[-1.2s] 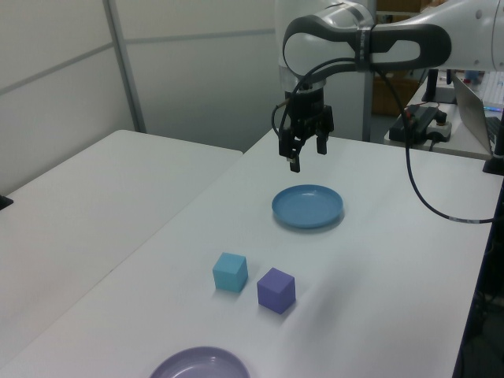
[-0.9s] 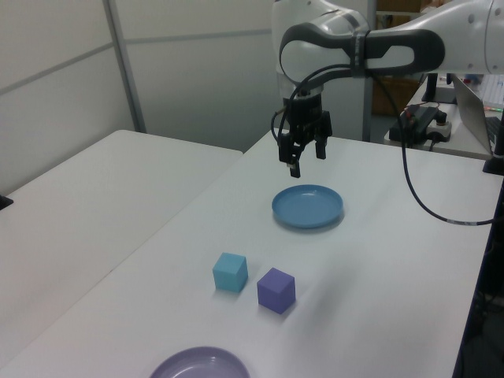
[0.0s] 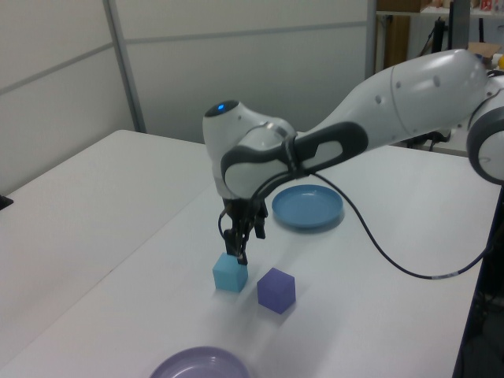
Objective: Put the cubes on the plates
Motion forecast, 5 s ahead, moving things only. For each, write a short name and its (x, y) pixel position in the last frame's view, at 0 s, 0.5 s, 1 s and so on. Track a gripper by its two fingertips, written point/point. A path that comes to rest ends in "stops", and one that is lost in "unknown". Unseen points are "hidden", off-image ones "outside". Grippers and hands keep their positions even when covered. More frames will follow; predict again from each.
light blue cube: (230, 272) (230, 272) (231, 272) (255, 219) (298, 188) (317, 196) (317, 200) stops
gripper: (261, 239)/(244, 263) (250, 258)/(232, 282) (244, 265)/(227, 286) (253, 219)/(237, 232) (310, 183)/(297, 195) (331, 189)/(322, 202) (322, 186)/(309, 204) (299, 184)/(281, 201) (291, 216)/(273, 236) (289, 269)/(270, 293) (291, 281)/(271, 304)

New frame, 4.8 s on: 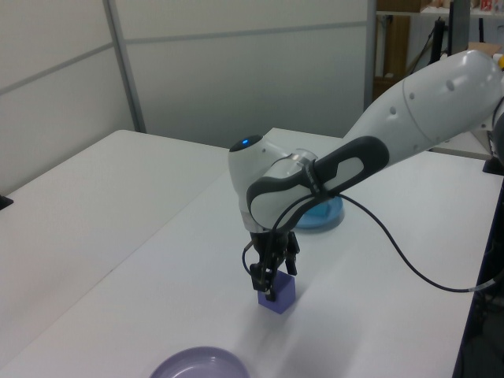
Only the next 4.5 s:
purple cube: (276, 291) (273, 287) (229, 320) (204, 360) (197, 368) stops
gripper: (292, 275)/(273, 299) (283, 284)/(269, 300) (238, 310)/(222, 330) (204, 351)/(186, 376) (209, 354)/outside (228, 301)/(199, 337) (276, 210)/(250, 236) (316, 166)/(288, 185) (309, 156)/(281, 174) (308, 136)/(278, 152)

